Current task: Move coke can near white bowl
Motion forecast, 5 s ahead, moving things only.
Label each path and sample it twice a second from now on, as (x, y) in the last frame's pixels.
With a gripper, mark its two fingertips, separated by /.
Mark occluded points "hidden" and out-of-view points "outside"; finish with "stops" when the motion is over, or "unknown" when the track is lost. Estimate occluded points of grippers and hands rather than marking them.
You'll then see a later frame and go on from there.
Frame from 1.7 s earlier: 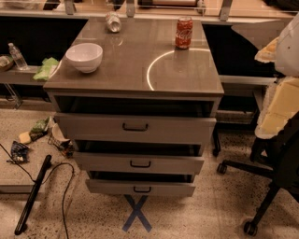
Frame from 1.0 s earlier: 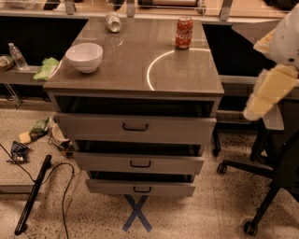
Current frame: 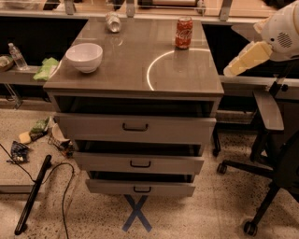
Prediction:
red coke can: (184, 33) (184, 33) (184, 33) (184, 33) (184, 33) (184, 33) (175, 32) (165, 31) stops
robot gripper: (227, 73)/(255, 26) (214, 62)/(249, 25) (202, 53)/(237, 24) (189, 45)/(223, 23) (177, 36)/(208, 21) (169, 33)/(197, 20) (170, 33)/(184, 24) (175, 31)/(175, 27) (176, 30)/(174, 26) (177, 28)/(175, 24) (164, 37)/(180, 26)

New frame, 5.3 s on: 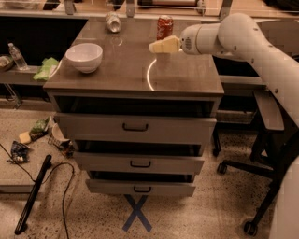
red coke can: (164, 31) (165, 31) (165, 31) (165, 31) (164, 31) (164, 31) (161, 31) (153, 30) (139, 36) (130, 46) (121, 55)
robot gripper: (150, 48)/(183, 30) (151, 47)/(184, 29) (143, 41)/(174, 26) (141, 36)/(170, 23) (144, 31)/(167, 21) (152, 31)/(162, 24) (152, 30)/(158, 24) (144, 29)/(150, 23) (131, 35)/(137, 28) (121, 45)/(128, 37) (112, 54)/(120, 46)

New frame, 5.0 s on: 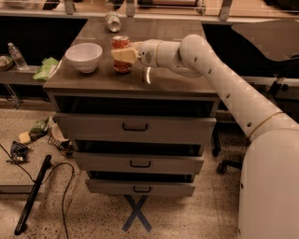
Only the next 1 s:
robot gripper: (112, 54)/(120, 46) (105, 56)/(124, 43) (99, 59)/(128, 40)

